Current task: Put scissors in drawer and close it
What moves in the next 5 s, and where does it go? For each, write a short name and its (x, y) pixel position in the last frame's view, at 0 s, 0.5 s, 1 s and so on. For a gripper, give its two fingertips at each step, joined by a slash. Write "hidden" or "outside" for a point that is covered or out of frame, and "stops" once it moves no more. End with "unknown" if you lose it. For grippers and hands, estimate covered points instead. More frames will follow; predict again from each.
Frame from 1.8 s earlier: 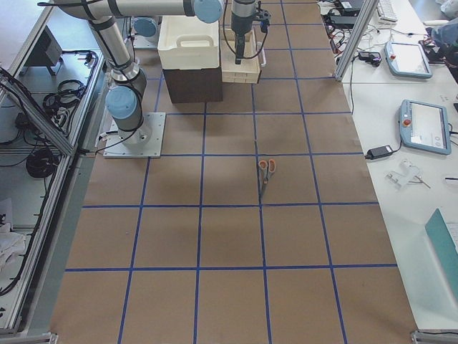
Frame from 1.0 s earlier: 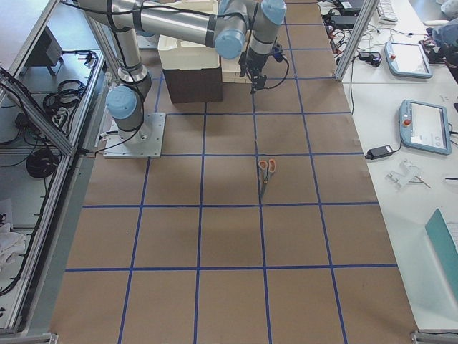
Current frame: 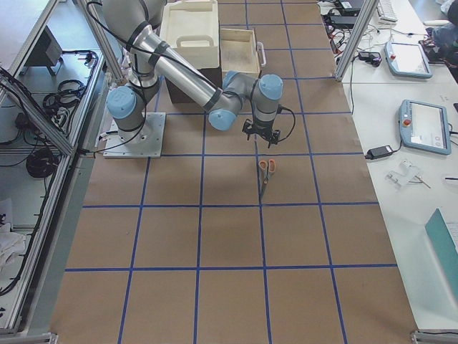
orange-handled scissors: (266, 176) (266, 176) (266, 176) (266, 176) (266, 176) (265, 171) (263, 157) (261, 143) (255, 116) (249, 87) (243, 58)
robot's right gripper: (250, 139)/(268, 146) (251, 165)/(271, 169) (256, 175)/(274, 176) (257, 178)/(273, 179) (259, 179)/(271, 180) (261, 180)/(268, 180) (261, 176)/(267, 177) (258, 146)/(264, 146) (251, 106)/(258, 106) (246, 75)/(252, 74) (240, 59)/(246, 59)

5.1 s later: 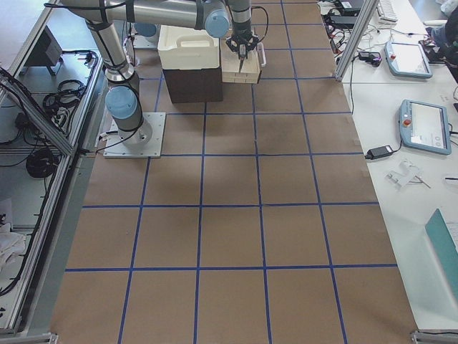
robot's left gripper: outside outside outside outside outside outside outside outside outside outside (267, 5)/(267, 15)
robot's right gripper: (240, 58)/(246, 58) (236, 50)/(241, 49) (235, 50)/(240, 49) (234, 52)/(239, 51) (232, 52)/(241, 51) (232, 50)/(245, 48) (240, 49)/(256, 48) (243, 50)/(262, 54) (239, 42)/(252, 51) (240, 32)/(248, 44) (239, 33)/(242, 45)

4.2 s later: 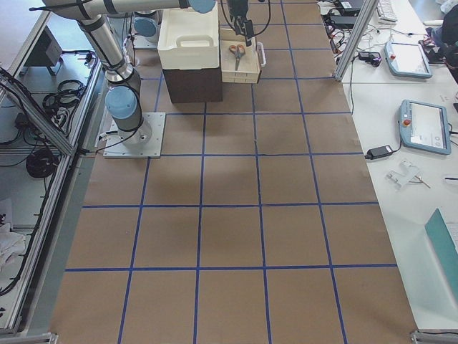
robot's left gripper: outside outside/(263, 5) (268, 14)/(268, 24) (271, 29)/(271, 40) (273, 38)/(273, 48) (272, 42)/(272, 52) (269, 43)/(269, 53) (265, 43)/(266, 52) (262, 42)/(263, 52) stops
robot's right gripper: (239, 36)/(249, 46) (240, 32)/(247, 44) (236, 33)/(238, 45) stops

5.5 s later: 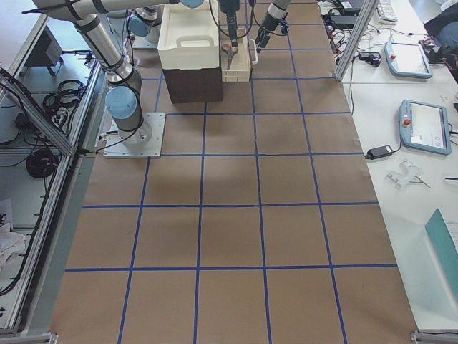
wooden drawer with white handle: (231, 55) (227, 55) (223, 55) (218, 55) (213, 55) (209, 55) (206, 55) stops
robot's left gripper: (257, 41)/(258, 50) (253, 39)/(254, 48) (249, 38)/(250, 47) (246, 38)/(246, 48) (241, 38)/(241, 47) (237, 37)/(236, 47) (233, 37)/(232, 46) (230, 37)/(230, 46) (232, 36)/(231, 46) (248, 21)/(249, 30) outside

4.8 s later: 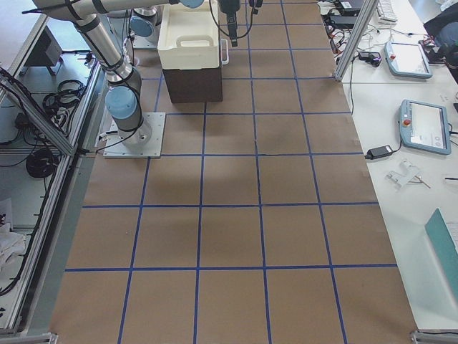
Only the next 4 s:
robot's left gripper: (255, 3)/(256, 12) outside outside outside stops

